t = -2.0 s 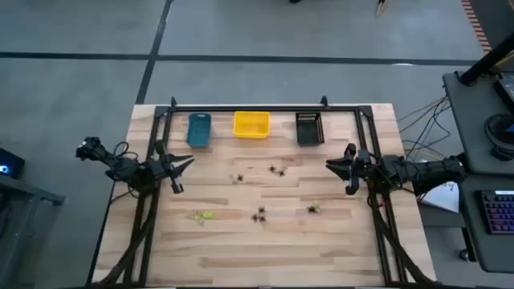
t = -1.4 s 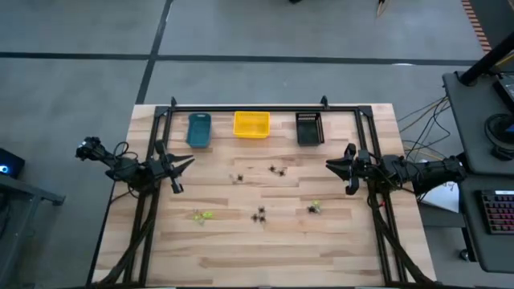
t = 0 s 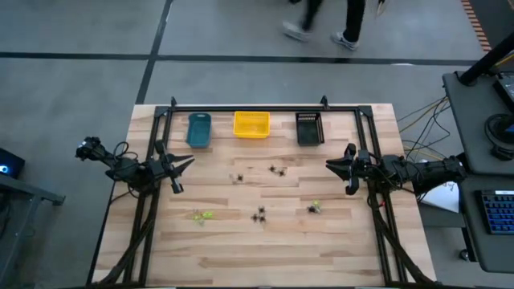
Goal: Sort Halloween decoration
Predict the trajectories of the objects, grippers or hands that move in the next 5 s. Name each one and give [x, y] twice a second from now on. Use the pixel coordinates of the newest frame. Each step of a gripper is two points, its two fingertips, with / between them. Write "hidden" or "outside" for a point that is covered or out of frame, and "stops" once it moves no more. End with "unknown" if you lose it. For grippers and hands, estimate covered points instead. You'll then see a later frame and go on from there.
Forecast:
robot's left gripper: [194, 157]/[194, 159] [188, 155]/[188, 157] [197, 169]/[197, 171] [211, 176]/[211, 178] [214, 174]/[214, 176] [213, 173]/[213, 175] [212, 171]/[212, 173] [215, 171]/[215, 173] [218, 173]/[219, 175] stops
robot's right gripper: [323, 168]/[323, 165] [325, 164]/[325, 162] [323, 160]/[323, 157] [311, 166]/[312, 163] [307, 182]/[308, 179] [325, 196]/[327, 194] [317, 201]/[323, 196] [316, 204]/[321, 199] [315, 203]/[319, 199] [313, 200]/[313, 199] [311, 195]/[311, 195]

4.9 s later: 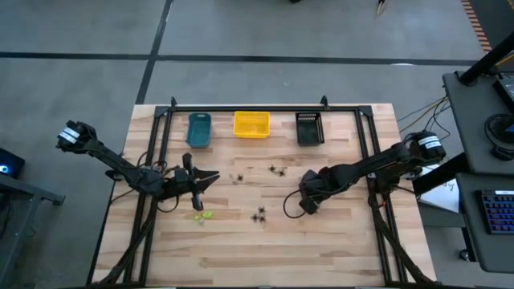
green toy spider: hidden hidden hidden [311, 198] [311, 198] [310, 197] hidden hidden hidden [247, 121] [247, 124]
robot's right gripper: [312, 196]/[312, 196] [305, 195]/[305, 195] [309, 201]/[309, 201] [310, 201]/[310, 199] [308, 204]/[309, 196] [308, 199]/[308, 198] [301, 191]/[301, 191] [278, 161]/[278, 161] [257, 134]/[257, 134] [246, 119]/[246, 119] [246, 121]/[248, 119]

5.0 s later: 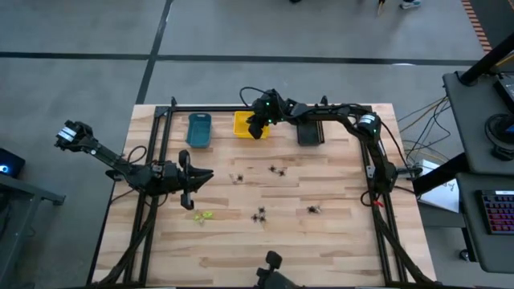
robot's left gripper: [213, 172]/[213, 174] [214, 173]/[214, 175] [220, 180]/[220, 181] [228, 185]/[228, 186] [218, 182]/[218, 182] [223, 185]/[223, 185] [228, 176]/[227, 180] [232, 170]/[231, 178] stops
robot's right gripper: [246, 121]/[248, 119] [246, 121]/[248, 117] [261, 150]/[261, 146] [286, 186]/[285, 183] [294, 196]/[295, 193] [290, 194]/[291, 191] stops

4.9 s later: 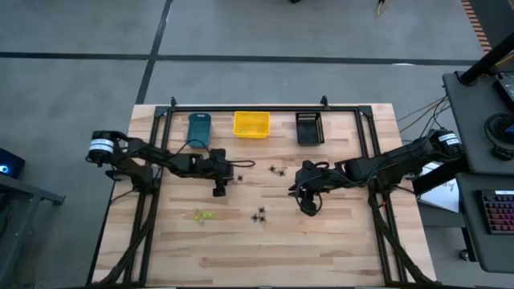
robot's left gripper: [232, 171]/[233, 178] [232, 173]/[232, 177] [231, 173]/[231, 174] [222, 152]/[223, 152] [198, 123]/[198, 123] [195, 125]/[196, 125] [201, 123]/[204, 126] [223, 150]/[225, 152] [228, 163]/[229, 166] [232, 164]/[233, 168] [232, 165]/[234, 168]
robot's right gripper: [288, 194]/[288, 191] [288, 194]/[288, 191] [288, 194]/[288, 191] [287, 194]/[287, 191] [287, 194]/[287, 191] [287, 194]/[287, 191] [287, 194]/[287, 191] [290, 202]/[290, 200] [311, 205]/[313, 202] stops

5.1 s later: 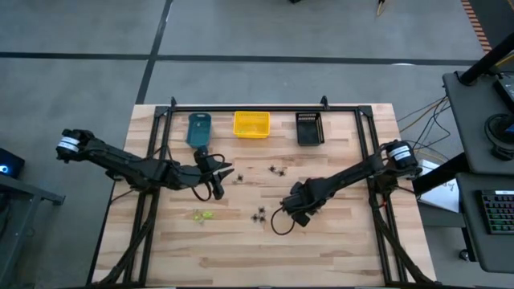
robot's left gripper: [232, 165]/[234, 168] [232, 165]/[234, 168] [234, 174]/[235, 177] [237, 179]/[239, 182] stops

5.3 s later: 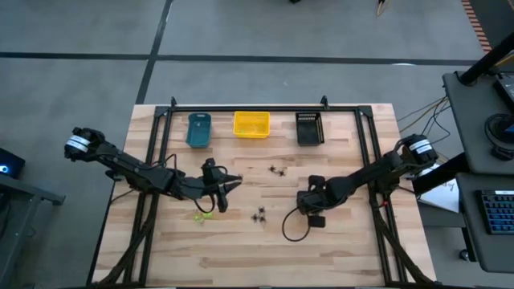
robot's left gripper: [239, 178]/[241, 182] [244, 182]/[245, 185] [245, 183]/[246, 186] [245, 183]/[246, 186] [245, 183]/[247, 186] [243, 200]/[244, 204] [242, 198]/[243, 202] [240, 194]/[241, 196] [242, 190]/[243, 192] [225, 186]/[227, 188] [226, 194]/[227, 197]
robot's right gripper: [309, 203]/[309, 203] [306, 192]/[306, 192] [300, 183]/[300, 183] [298, 181]/[298, 181] [289, 173]/[289, 173] [301, 125]/[301, 125] [306, 123]/[306, 123] [304, 121]/[308, 119] [294, 127]/[297, 124] [289, 164]/[292, 163] [308, 192]/[309, 189]

